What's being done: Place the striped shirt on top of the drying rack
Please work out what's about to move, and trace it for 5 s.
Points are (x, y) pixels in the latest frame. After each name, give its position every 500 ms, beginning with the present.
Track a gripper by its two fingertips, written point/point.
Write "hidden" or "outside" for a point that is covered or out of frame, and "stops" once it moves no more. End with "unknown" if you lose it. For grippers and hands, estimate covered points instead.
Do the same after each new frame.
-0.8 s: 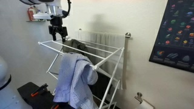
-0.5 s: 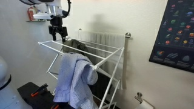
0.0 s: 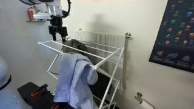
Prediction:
blue striped shirt: (77, 80) (77, 80) (77, 80) (77, 80) (77, 80) (76, 81) (75, 81) (75, 81) (77, 79) (77, 72) (80, 65)
gripper: (64, 42)/(55, 40) (67, 42)/(59, 40) (79, 46)/(71, 44) (84, 53)/(76, 50) (87, 58)/(79, 54) (86, 64)/(78, 60) (83, 68)/(76, 64) (81, 67)/(78, 66) (85, 62)/(84, 62) (84, 49)/(83, 49) (90, 38)/(89, 38)

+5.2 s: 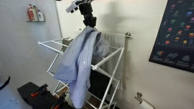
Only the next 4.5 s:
blue striped shirt: (81, 63) (85, 55) (88, 56) (87, 59) (86, 59) (85, 59) stops
gripper: (94, 33)/(93, 33) (104, 22)/(103, 23) (108, 26)/(107, 26) (107, 33)/(106, 33) (106, 34)/(105, 34) (104, 37)/(104, 37) (104, 43)/(104, 43) (105, 43)/(103, 42) (103, 41)/(99, 39) (99, 33)/(94, 31)

